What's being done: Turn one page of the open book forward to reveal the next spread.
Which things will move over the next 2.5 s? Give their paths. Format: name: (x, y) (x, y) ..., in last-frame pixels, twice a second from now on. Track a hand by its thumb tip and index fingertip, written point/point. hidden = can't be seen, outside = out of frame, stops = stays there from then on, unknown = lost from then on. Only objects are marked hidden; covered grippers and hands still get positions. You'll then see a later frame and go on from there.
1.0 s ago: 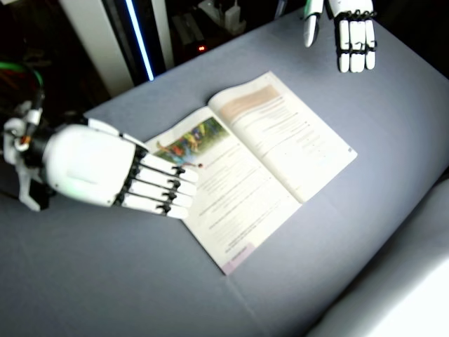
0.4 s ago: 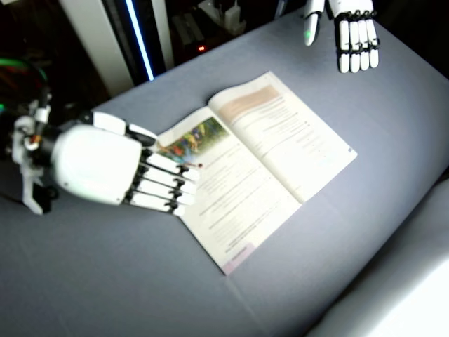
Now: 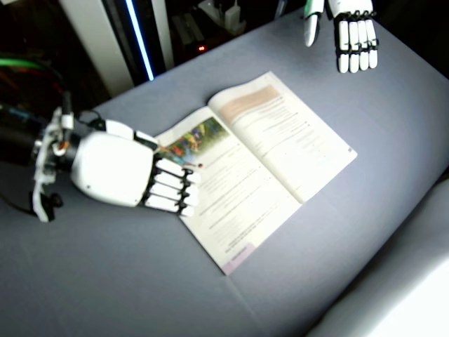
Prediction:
printed book page: (217, 185) (217, 185) (233, 180) (255, 152) (275, 135) (295, 126)
left white robot hand: (159, 145)/(199, 178) (162, 147)/(201, 180) (177, 143)/(215, 173) (216, 109)/(255, 132) (249, 64)/(281, 80) (279, 12)/(299, 20)
right white robot hand: (309, 45)/(343, 72) (307, 46)/(342, 72) (307, 46)/(342, 72) (312, 43)/(352, 69) (321, 37)/(366, 62) (333, 29)/(384, 52)

